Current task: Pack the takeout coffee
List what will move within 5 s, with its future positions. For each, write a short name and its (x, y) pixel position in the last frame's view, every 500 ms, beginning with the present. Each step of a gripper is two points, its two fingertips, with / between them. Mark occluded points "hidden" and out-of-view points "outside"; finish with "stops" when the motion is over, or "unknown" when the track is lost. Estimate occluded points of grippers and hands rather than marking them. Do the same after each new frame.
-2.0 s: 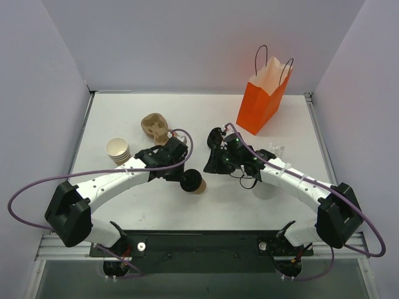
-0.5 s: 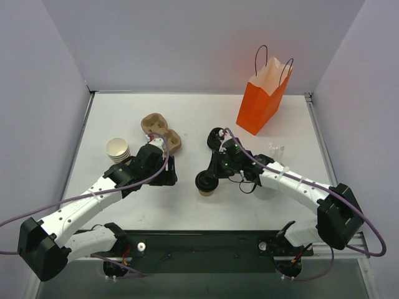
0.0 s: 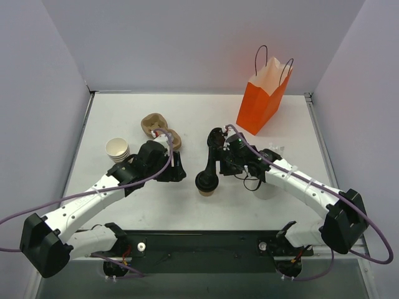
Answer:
brown coffee cup with black lid: (206, 183) (206, 183) (207, 181) (212, 174) (213, 170) (233, 162) (243, 163) stops
robot's left gripper: (171, 173)/(186, 174) (145, 172)/(166, 175) (144, 174)/(165, 178) (142, 174)/(164, 177) (140, 174)/(162, 177) (140, 174)/(162, 177) (140, 174)/(162, 177) (140, 174)/(162, 178) (141, 175)/(163, 179) stops
robot's right gripper: (206, 172)/(221, 171) (198, 180)/(216, 170) (200, 183)/(214, 175) (207, 173)/(221, 167) (207, 168)/(221, 164) (228, 159)/(244, 158) (235, 157)/(255, 156) (250, 120)/(270, 124) (270, 91)/(287, 100) (271, 92)/(282, 98) (279, 86)/(279, 86)

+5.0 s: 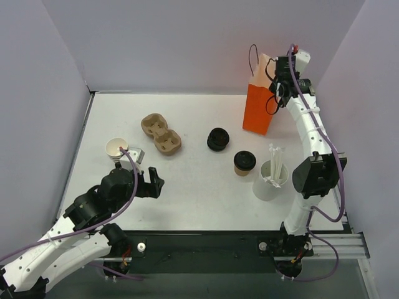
orange paper bag: (263, 95) (264, 76) (226, 111) (208, 165) (203, 168) stops
robot's left gripper: (142, 176)/(164, 180) (139, 175)/(161, 179) (133, 174)/(155, 176) (129, 173)/(152, 175) (126, 174)/(148, 174) (126, 174)/(148, 175) (127, 160)/(151, 164) (130, 128)/(150, 129) (144, 115)/(160, 122) (154, 129)/(165, 135) (157, 126)/(168, 133)
robot's right gripper: (278, 87)/(278, 87) (281, 73)/(281, 73) (258, 105)/(258, 105) (236, 149)/(236, 149) (225, 154)/(225, 154) (219, 153)/(222, 149) (218, 144)/(229, 132) (240, 150)/(256, 139) (246, 141)/(261, 135) (260, 141)/(276, 139) (267, 138)/(285, 136)

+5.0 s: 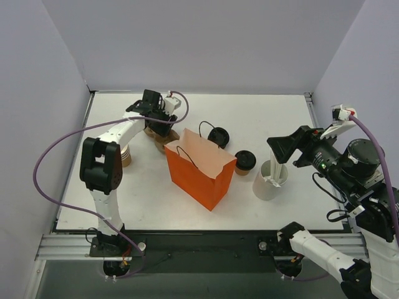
brown pulp cup carrier: (161, 133) (161, 133) (161, 133) (161, 133) (161, 130) (159, 127) (159, 126) (159, 127) (159, 127) (161, 121) (171, 109)
robot's left gripper: (159, 127)/(169, 134) (157, 127)/(167, 135) (158, 125)/(167, 132) (158, 128)/(166, 134) (158, 118)/(165, 123) (156, 116)/(162, 121) (155, 116)/(165, 124) (154, 120)/(164, 128) (154, 123)/(163, 130) (154, 116)/(162, 121) (167, 102)/(177, 107)
robot's right gripper: (268, 138)/(286, 137) (272, 138)/(291, 138) (269, 137)/(288, 137) (268, 137)/(287, 137) (268, 137)/(287, 137) (269, 138)/(288, 138) (272, 141)/(290, 141) (273, 141)/(292, 141) (272, 139)/(291, 139) (272, 139)/(290, 139) (265, 145)/(283, 145)

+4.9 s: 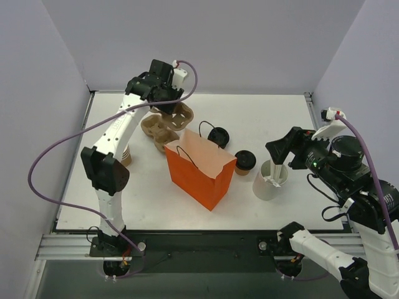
brown pulp cup carrier: (171, 111) (173, 99) (189, 122) (191, 127) (193, 134) (196, 143) (198, 150) (200, 154) (201, 156) stops
robot's left gripper: (163, 106)/(172, 111) (166, 95)/(177, 98) (188, 121)/(196, 121) (193, 130)/(200, 130) (192, 134)/(200, 135) (192, 142)/(201, 144) (193, 147)/(202, 150) (193, 148)/(202, 152) (194, 151)/(203, 156) (197, 153)/(207, 158) (197, 153)/(207, 157)
robot's right gripper: (267, 144)/(285, 145) (264, 154)/(281, 153) (264, 153)/(281, 152) (257, 143)/(272, 144) (241, 148)/(255, 154) (230, 153)/(245, 159) (230, 157)/(242, 161) (226, 162)/(236, 165) (229, 164)/(233, 166) stops

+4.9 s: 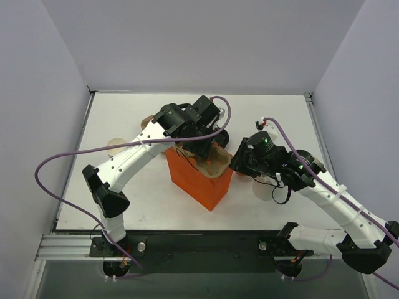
robot's right gripper: (229, 165)/(234, 167) (230, 165)/(234, 166) (230, 165)/(234, 166) (229, 165)/(234, 166) (230, 164)/(236, 165) (236, 161)/(242, 163) (236, 152)/(243, 152) (232, 159)/(239, 158) (235, 160)/(241, 158) (241, 156)/(246, 155) (240, 157)/(246, 156)

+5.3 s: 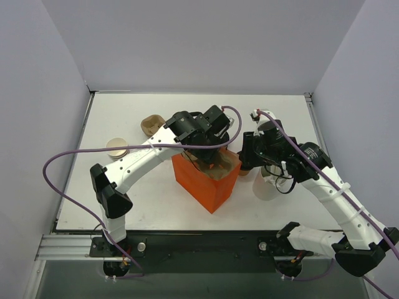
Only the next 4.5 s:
orange paper bag: (206, 172) (207, 174) (208, 176) (207, 176) (208, 160) (205, 162) (201, 162) (201, 161) (203, 163) (203, 164)
brown pulp cup carrier: (210, 159) (210, 164) (210, 166) (208, 171) (208, 161) (205, 162) (203, 161) (201, 162) (205, 165) (205, 166)
robot's left gripper: (200, 157)/(209, 163) (201, 160)/(211, 167) (202, 165)/(211, 172) (202, 165)/(215, 174) (202, 150)/(216, 158) (198, 150)/(212, 158) (196, 152)/(211, 159) (197, 145)/(213, 151) (192, 162)/(206, 169) (191, 162)/(204, 168)
robot's right gripper: (241, 157)/(247, 156) (241, 158)/(247, 157) (243, 157)/(249, 156) (244, 157)/(250, 156) (244, 155)/(250, 155) (241, 153)/(248, 154) (230, 155)/(238, 157) (234, 154)/(234, 154) stops

